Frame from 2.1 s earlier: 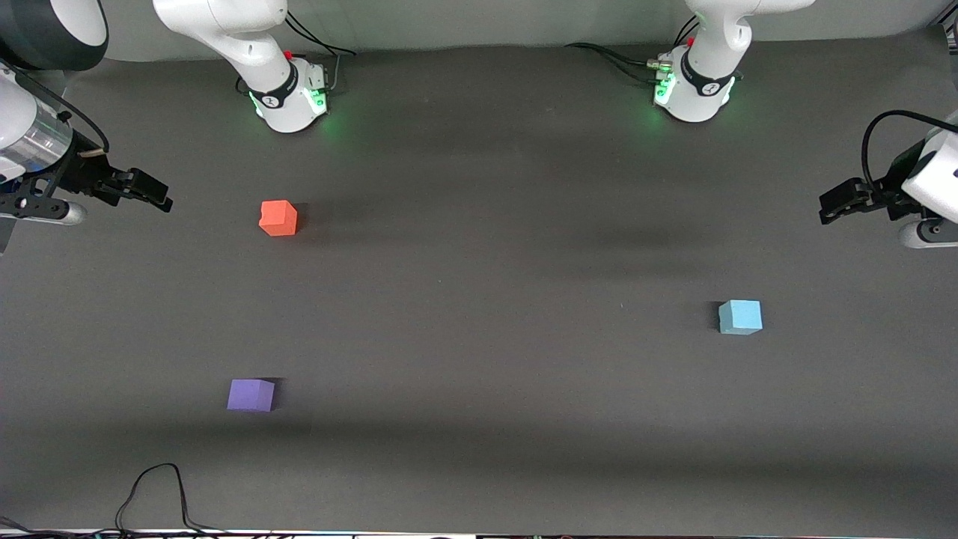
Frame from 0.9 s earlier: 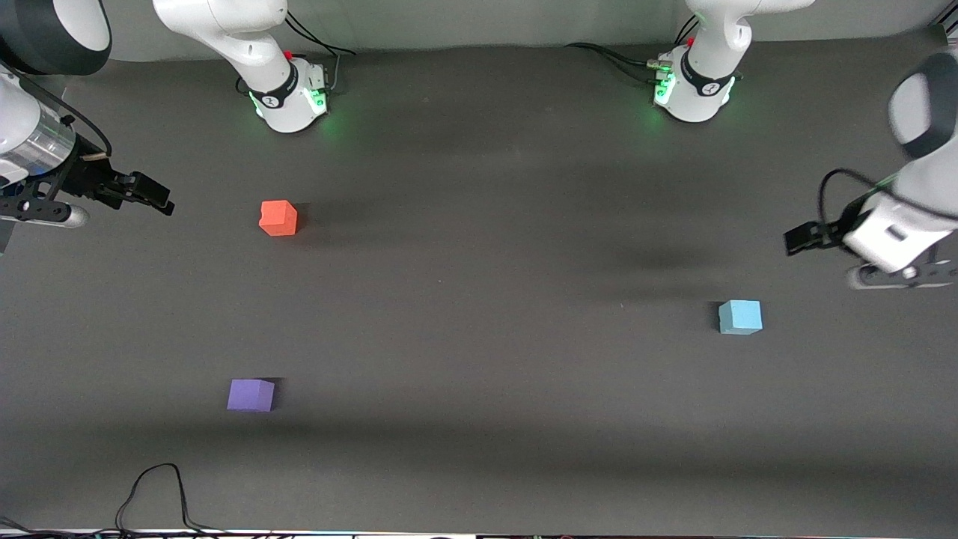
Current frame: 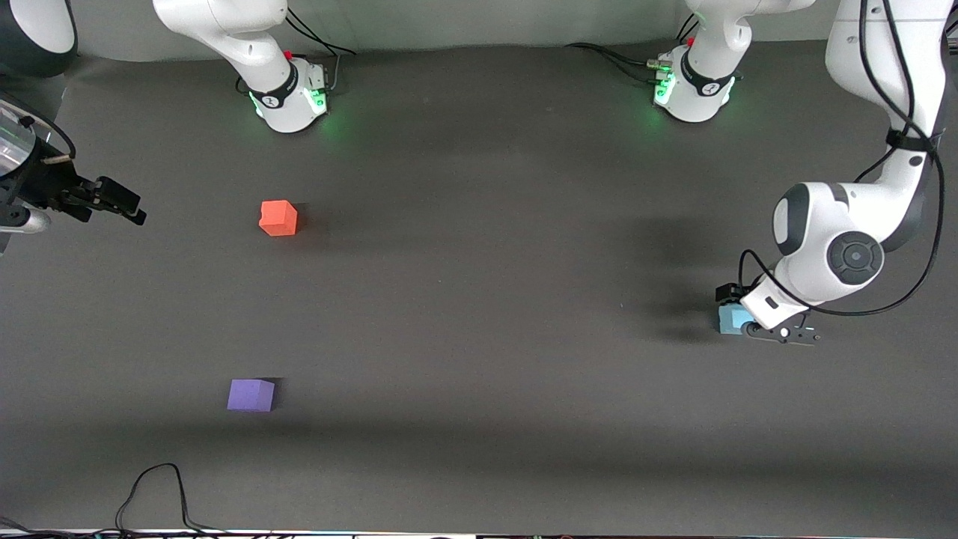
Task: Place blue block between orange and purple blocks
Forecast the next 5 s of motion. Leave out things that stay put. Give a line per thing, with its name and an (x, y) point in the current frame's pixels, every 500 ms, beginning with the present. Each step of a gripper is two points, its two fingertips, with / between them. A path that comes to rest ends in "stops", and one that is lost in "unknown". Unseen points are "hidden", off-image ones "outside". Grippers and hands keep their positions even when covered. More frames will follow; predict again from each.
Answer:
light blue block: (739, 316) (739, 316) (743, 317) (774, 303) (848, 244) (828, 225) (665, 238) (593, 256) (521, 274) (463, 289) (463, 289)
robot's left gripper: (724, 302)/(768, 307) (723, 312)/(764, 317) (725, 313)/(755, 317) (753, 307)/(781, 310) (839, 220)/(876, 221) (821, 216)/(859, 215) (618, 228)/(652, 222) (490, 260)/(519, 253) (452, 271)/(478, 265) (450, 285)/(473, 281) (441, 291)/(478, 286)
robot's right gripper: (92, 218)/(142, 221) (97, 222)/(146, 225) (97, 222)/(147, 224) (100, 227)/(149, 230) (98, 227)/(148, 230) (104, 230)/(153, 231) (106, 232)/(155, 233) stops

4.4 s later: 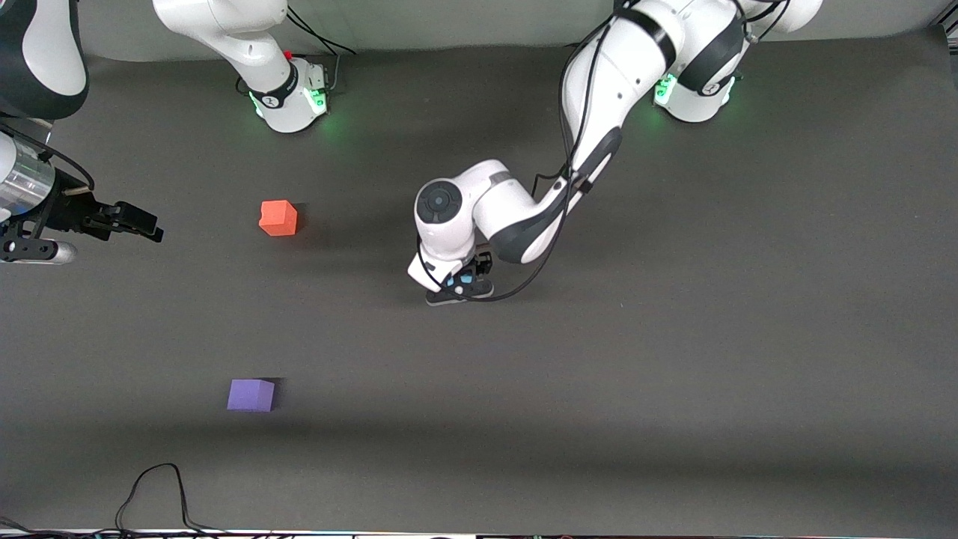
light blue block: (463, 289) (463, 289) (463, 289) (463, 289) (463, 289) (463, 289) (448, 291) (407, 298) (367, 304) (309, 309) (252, 307)
robot's left gripper: (448, 281)/(471, 277) (444, 290)/(477, 285) (469, 309)/(513, 298) (648, 298)/(701, 286) (791, 273)/(849, 261) (814, 239)/(875, 231) (816, 239)/(878, 230) (815, 236)/(877, 228) (815, 233)/(877, 225) (807, 232)/(870, 225) (807, 230)/(869, 224)
robot's right gripper: (111, 235)/(159, 237) (111, 236)/(159, 238) (124, 239)/(170, 240) (265, 268)/(317, 263) (402, 316)/(449, 314) (442, 313)/(484, 310) (444, 304)/(482, 302) (446, 301)/(471, 300) (416, 306)/(440, 306) (280, 322)/(306, 323) (238, 313)/(260, 313)

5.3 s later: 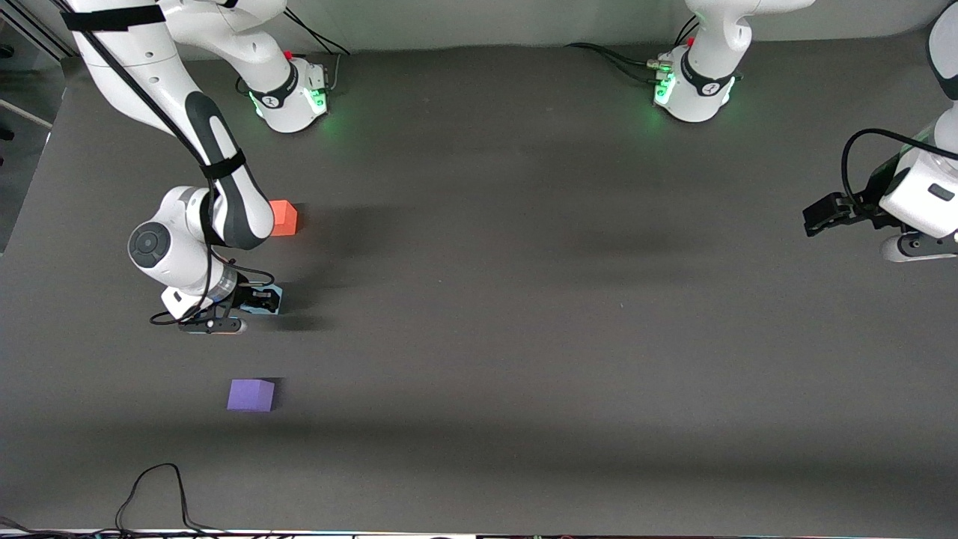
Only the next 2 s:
robot's right gripper: (251, 308)/(272, 308) (252, 311)/(278, 310) (219, 317)/(257, 316) (129, 286)/(177, 281) (99, 235)/(152, 230)

